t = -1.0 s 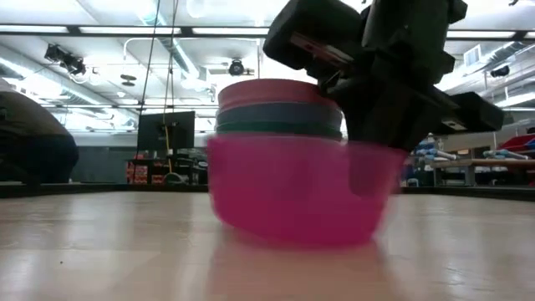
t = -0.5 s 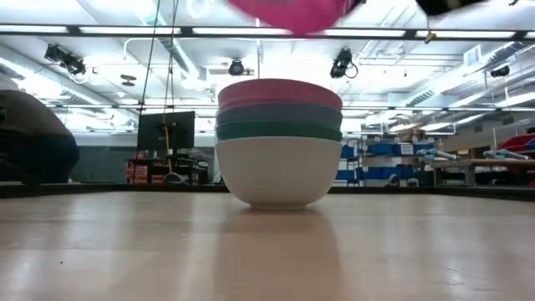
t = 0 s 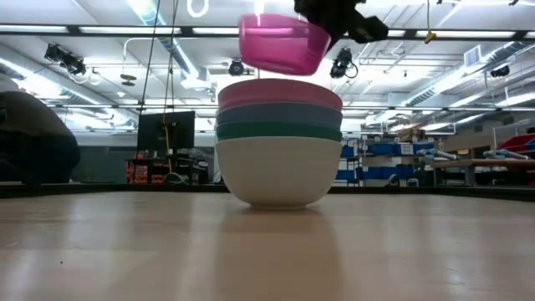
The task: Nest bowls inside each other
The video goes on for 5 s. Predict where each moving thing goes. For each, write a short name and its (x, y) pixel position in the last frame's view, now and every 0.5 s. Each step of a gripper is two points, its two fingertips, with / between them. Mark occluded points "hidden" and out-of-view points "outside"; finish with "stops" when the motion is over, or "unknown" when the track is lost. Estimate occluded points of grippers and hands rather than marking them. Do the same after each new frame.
translucent pink plastic bowl: (283, 44) (283, 71) (282, 98) hidden hidden hidden hidden hidden hidden hidden hidden
robot's left gripper: outside outside outside outside outside outside outside outside outside outside (134, 22)/(125, 5)
robot's right gripper: (311, 59)/(311, 59) (327, 71)/(327, 71) (316, 79)/(321, 82) (305, 67)/(316, 76) outside outside outside outside outside outside outside/(424, 15)

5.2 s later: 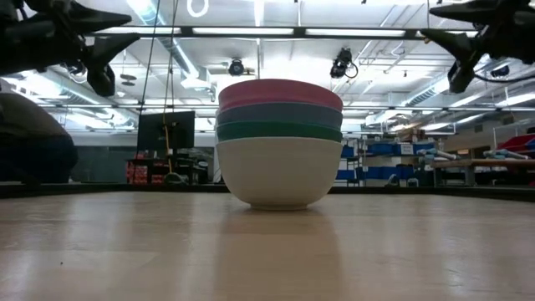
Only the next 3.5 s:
robot's right gripper: (430, 11)/(422, 27) (419, 58)/(415, 73) (424, 58)/(418, 71) (429, 59)/(421, 72) stops

